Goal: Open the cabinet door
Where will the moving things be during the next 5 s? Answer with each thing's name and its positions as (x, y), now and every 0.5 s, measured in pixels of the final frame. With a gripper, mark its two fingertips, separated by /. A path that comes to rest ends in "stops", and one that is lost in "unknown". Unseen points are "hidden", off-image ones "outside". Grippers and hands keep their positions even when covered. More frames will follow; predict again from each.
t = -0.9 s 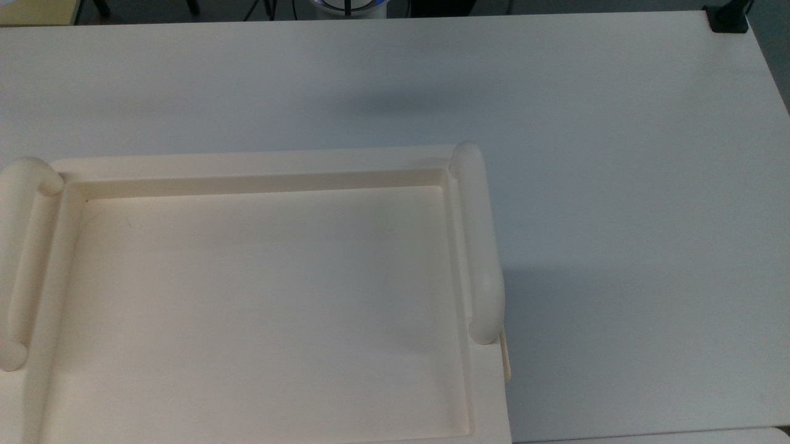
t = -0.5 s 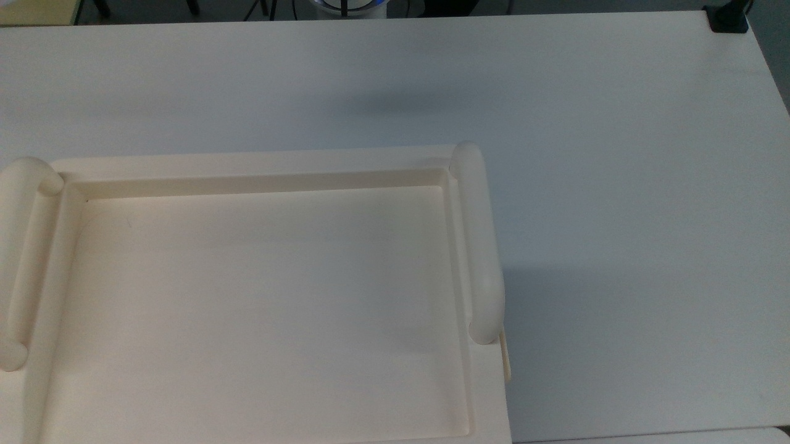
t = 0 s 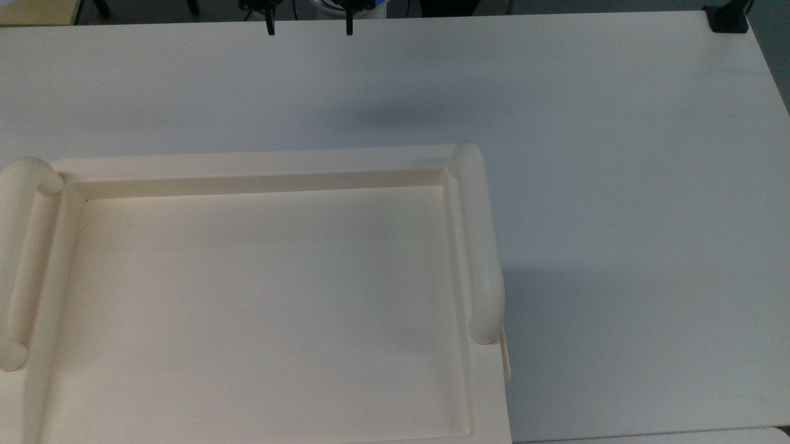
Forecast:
cream cabinet door: hidden hidden hidden hidden hidden (286, 183) (282, 173) (280, 169) (280, 169) (263, 151) (233, 127)
gripper: (278, 33)/(348, 32) (315, 124)/(389, 120) (362, 177)/(444, 177) (372, 195)/(440, 195) (383, 200)/(411, 200) (387, 171)/(404, 170) (306, 95)/(377, 98) (305, 65)/(401, 64) (365, 147)/(458, 140) (351, 144)/(437, 137) (301, 98)/(384, 96)

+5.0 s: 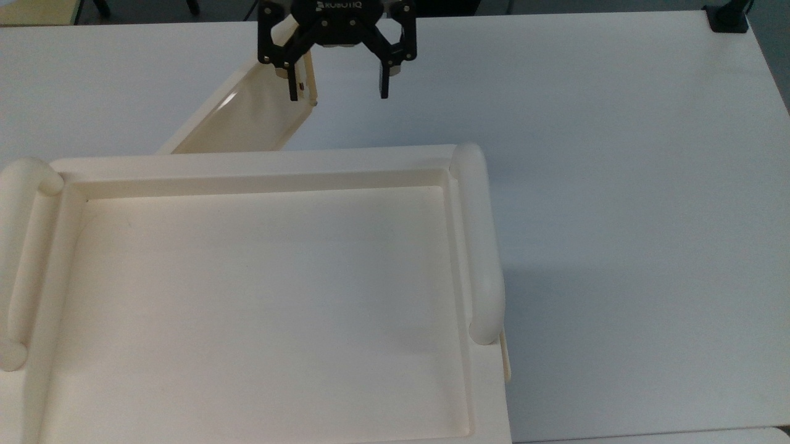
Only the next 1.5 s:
cream cabinet door: (232, 126) (108, 113) (173, 101) (148, 100)
gripper: (297, 97)/(379, 94) (207, 65)/(285, 72) (226, 65)/(300, 71) (240, 48)/(311, 52)

